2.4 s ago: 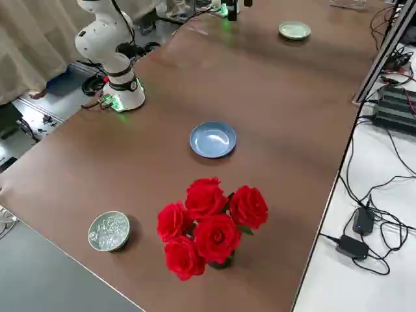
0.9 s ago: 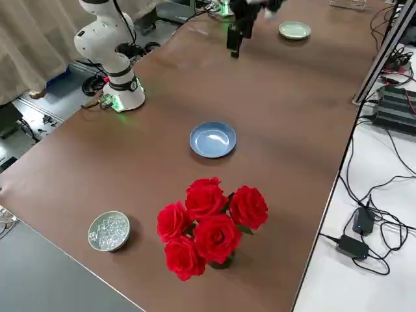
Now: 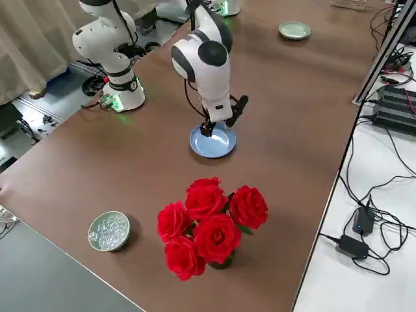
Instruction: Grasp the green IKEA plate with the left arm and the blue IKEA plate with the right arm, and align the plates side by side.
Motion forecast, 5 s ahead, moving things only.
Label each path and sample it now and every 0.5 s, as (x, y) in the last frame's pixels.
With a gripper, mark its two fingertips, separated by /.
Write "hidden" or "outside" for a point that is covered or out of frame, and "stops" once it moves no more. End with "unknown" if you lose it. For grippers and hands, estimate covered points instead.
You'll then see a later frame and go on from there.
blue plate: (213, 139) (213, 139) (213, 139) (217, 133) (225, 123) (232, 113) (238, 104) (243, 95) (249, 86) (255, 80) (261, 73)
robot's left gripper: outside outside (298, 9)/(302, 4) (295, 17)/(298, 11) (295, 23)/(298, 17) (295, 26)/(298, 20) (296, 28)/(299, 22) (296, 30)/(300, 24) (295, 31)/(298, 25) (293, 29)/(295, 23) (293, 31)/(295, 25)
robot's right gripper: (209, 135)/(219, 120) (199, 151)/(207, 136) (199, 159)/(206, 146) (209, 150)/(212, 143) (216, 139)/(219, 134) (224, 128)/(227, 122) (233, 118)/(235, 113) (241, 112)/(243, 107) (247, 100)/(249, 95) (254, 88)/(256, 84) (258, 86)/(261, 82)

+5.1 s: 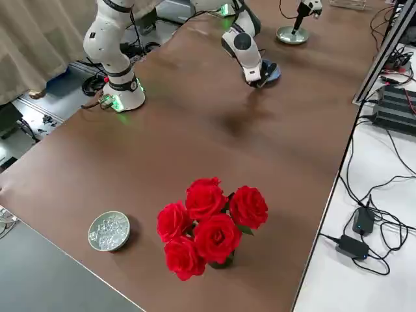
blue plate: (262, 72) (267, 69) (271, 65) (275, 62) stops
green plate: (292, 35) (291, 39) (290, 43) (290, 44) (292, 45) (293, 45) stops
robot's left gripper: (293, 32)/(295, 25) (293, 36)/(295, 30) (292, 40)/(294, 34) stops
robot's right gripper: (259, 85)/(262, 81) (262, 80)/(265, 76) (266, 76)/(269, 73) (268, 72)/(271, 69) (268, 73)/(275, 66) (268, 74)/(276, 65) (269, 74)/(276, 67) (269, 76)/(277, 69) (274, 72)/(281, 63) (279, 75)/(284, 64) (280, 82)/(284, 68)

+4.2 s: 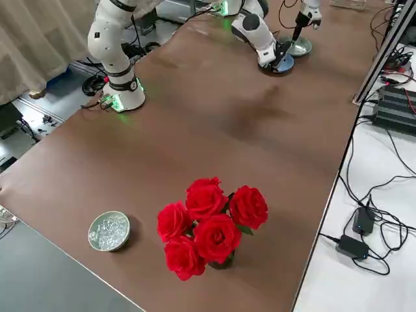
robot's left gripper: (292, 43)/(293, 37) (291, 43)/(292, 36) (294, 40)/(295, 34) (305, 24)/(306, 18) outside outside outside outside outside outside outside
robot's right gripper: (276, 71)/(282, 61) (281, 81)/(285, 69) (280, 85)/(283, 70) (265, 95)/(267, 75) (244, 100)/(248, 81) (231, 74)/(239, 56) (218, 55)/(230, 40) (217, 49)/(231, 35) (217, 46)/(231, 32) (218, 45)/(233, 31) (223, 40)/(237, 26)

